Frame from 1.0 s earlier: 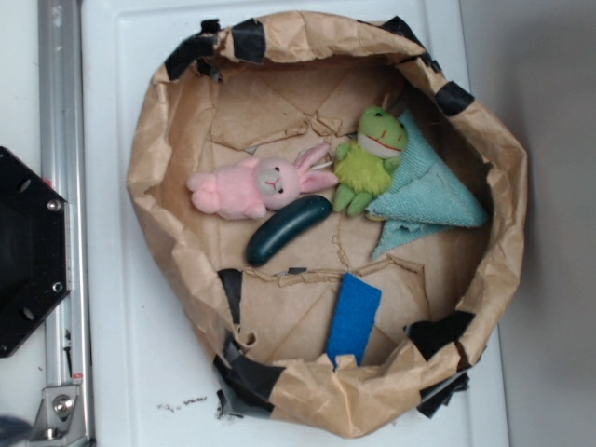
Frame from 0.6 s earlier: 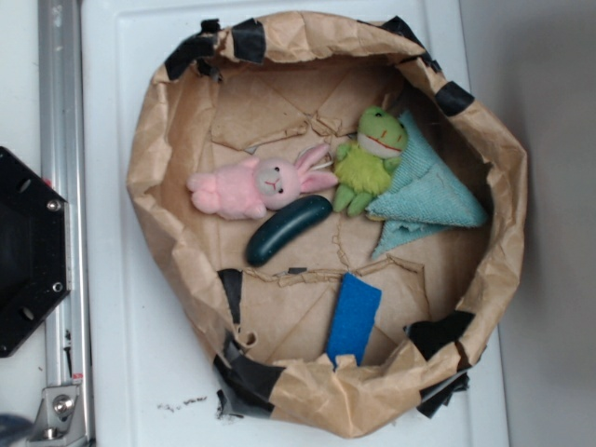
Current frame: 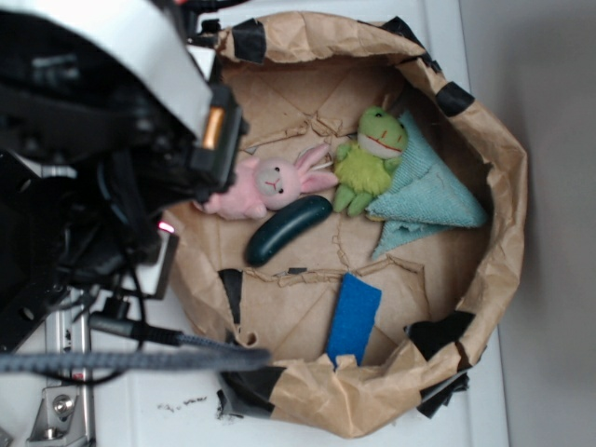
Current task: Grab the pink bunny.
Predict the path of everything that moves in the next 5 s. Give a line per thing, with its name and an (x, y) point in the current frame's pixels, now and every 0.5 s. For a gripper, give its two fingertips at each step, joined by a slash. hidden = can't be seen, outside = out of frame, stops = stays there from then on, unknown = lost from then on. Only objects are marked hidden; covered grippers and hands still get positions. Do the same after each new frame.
pink plush bunny: (256, 186) (256, 186) (257, 187) (258, 188) (259, 189) (250, 160) (250, 160) (250, 160) (250, 160) (244, 160) (239, 162)
dark green toy cucumber: (288, 228) (288, 228) (290, 230) (292, 231) hidden (253, 215) (253, 215) (253, 216) (250, 218) (243, 219) (238, 226)
robot's right gripper: (196, 116)/(164, 241) (197, 116)/(165, 241) (300, 98)/(281, 196) (298, 150)/(280, 228) (294, 161)/(274, 237) (229, 117)/(215, 211) (222, 80)/(211, 182) (264, 107)/(258, 200) (291, 140)/(313, 220) (281, 109)/(318, 179) (257, 113)/(286, 183)

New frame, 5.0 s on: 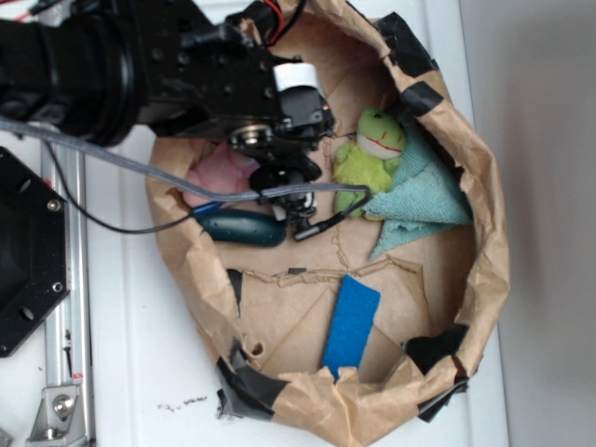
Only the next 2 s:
pink plush bunny: (239, 162) (229, 161) (220, 162) (230, 166) (264, 183)
dark green toy cucumber: (238, 226) (224, 236) (207, 237) (202, 238) hidden
robot's right gripper: (257, 113)/(286, 183) (228, 107)/(252, 178) (219, 122)/(236, 179) (228, 127)/(241, 181) (318, 153)/(324, 224)

